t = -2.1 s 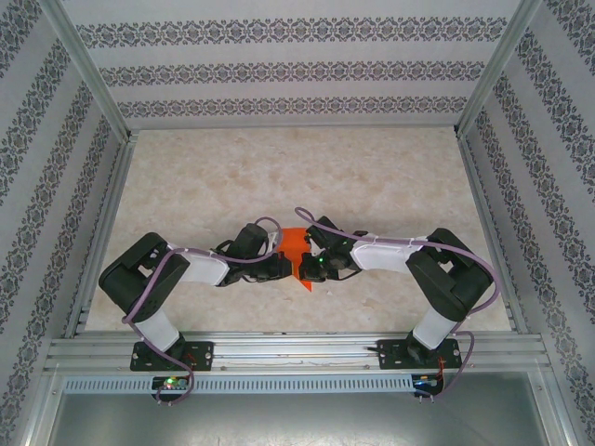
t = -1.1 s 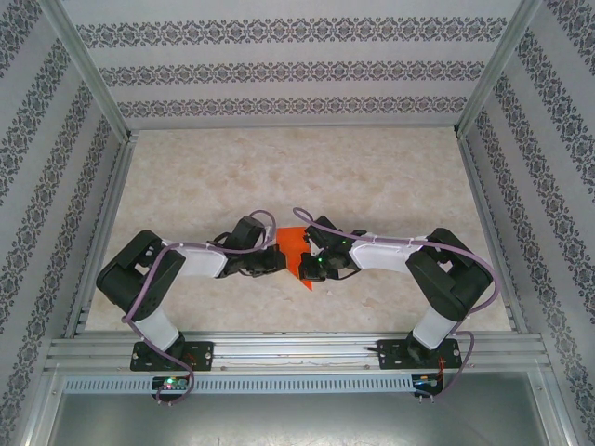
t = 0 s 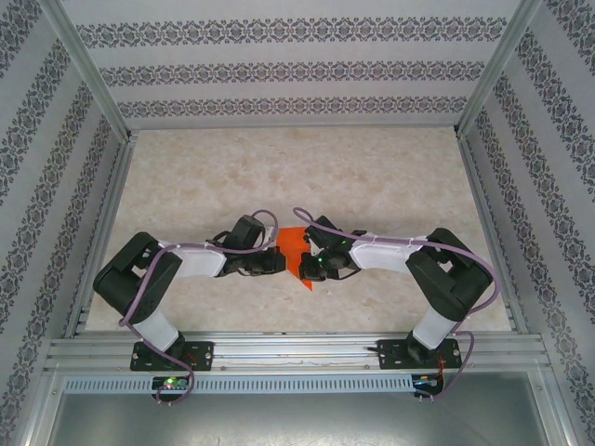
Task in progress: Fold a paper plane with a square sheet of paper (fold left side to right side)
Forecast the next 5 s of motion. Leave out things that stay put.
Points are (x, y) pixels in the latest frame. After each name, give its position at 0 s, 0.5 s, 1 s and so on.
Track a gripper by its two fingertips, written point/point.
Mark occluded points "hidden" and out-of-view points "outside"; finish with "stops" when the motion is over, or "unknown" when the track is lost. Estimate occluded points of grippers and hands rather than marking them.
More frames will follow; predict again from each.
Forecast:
robot's left gripper: (286, 266)/(287, 266) (292, 263)/(292, 263) (293, 262)/(293, 262) (292, 263)/(293, 263) (293, 263)/(293, 263) (292, 263)/(292, 263) (292, 262)/(292, 262) (292, 262)/(292, 262) (290, 257)/(296, 256) (250, 243)/(263, 239) (247, 248)/(260, 243)
robot's right gripper: (304, 277)/(304, 277) (303, 277)/(304, 277) (303, 277)/(303, 277) (299, 278)/(299, 278) (296, 275)/(296, 275) (297, 277)/(297, 277) (303, 282)/(303, 282) (313, 287)/(313, 287) (325, 273)/(335, 275) (302, 257)/(315, 256) (304, 255)/(304, 255)

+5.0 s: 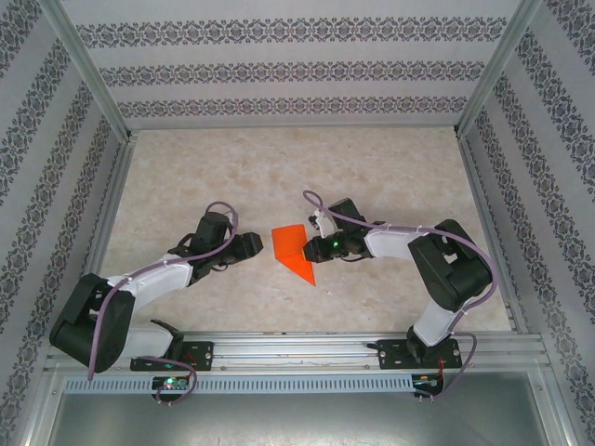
robot's left gripper: (247, 248)/(260, 243) (259, 242)/(270, 236) (276, 236)/(281, 232) (281, 232)/(284, 229) (285, 229)/(287, 227) (286, 227)/(288, 225) (286, 226)/(288, 225) (260, 221)/(266, 216) (241, 231)/(247, 226) (244, 238)/(250, 233) (267, 253)/(274, 249)
robot's right gripper: (304, 255)/(304, 255) (308, 247)/(308, 247) (307, 247)/(308, 247) (315, 246)/(325, 244) (303, 273)/(318, 264) (302, 270)/(313, 263) (307, 266)/(309, 265) (307, 266)/(307, 266) stops

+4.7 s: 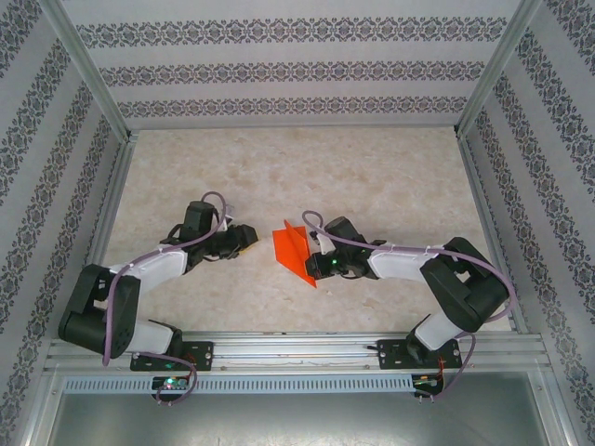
robot's left gripper: (254, 243)/(260, 239) (278, 254)/(285, 250) (290, 252)/(298, 248) stops
robot's right gripper: (307, 269)/(307, 269) (304, 270)/(304, 270) (303, 270)/(303, 270) (303, 271)/(303, 271) (302, 270)/(304, 270) (302, 257)/(310, 258) (303, 260)/(308, 261) stops

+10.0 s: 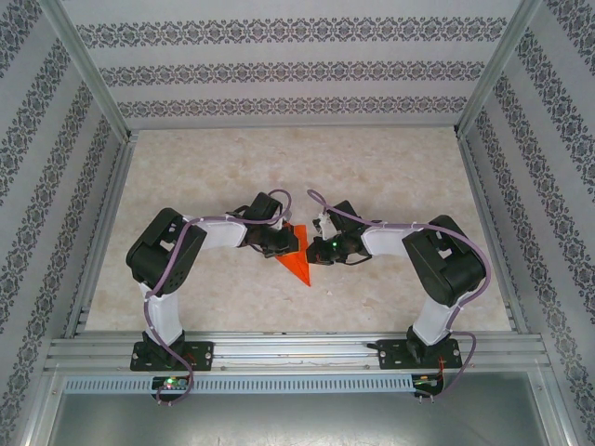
robot's right gripper: (307, 261)/(307, 261) (307, 261)/(307, 261) (310, 246)/(317, 247) (304, 273)/(304, 273) (302, 276)/(302, 276) (303, 279)/(303, 279) (304, 280)/(304, 280) (305, 282)/(305, 282) (306, 283)/(306, 283) (306, 284)/(307, 284) (314, 295)/(314, 295)

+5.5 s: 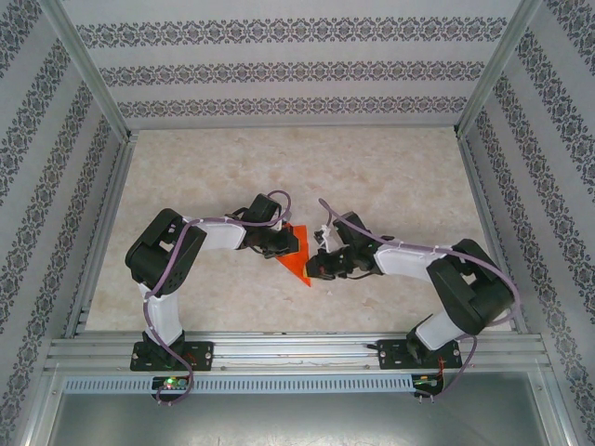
robot's left gripper: (298, 251)/(298, 251) (298, 251)/(298, 251) (298, 251)/(298, 251) (297, 244)/(298, 244) (301, 252)/(301, 252) (300, 255)/(300, 255) (299, 255)/(299, 254) (292, 243)/(293, 243) (288, 231)/(288, 231) (287, 221)/(288, 221) (284, 213)/(285, 213)
robot's right gripper: (304, 275)/(304, 275) (302, 269)/(302, 269) (303, 271)/(303, 271) (303, 272)/(303, 272) (303, 272)/(303, 272) (304, 272)/(304, 272) (304, 272)/(304, 272) (301, 268)/(301, 268) (301, 265)/(301, 265) stops

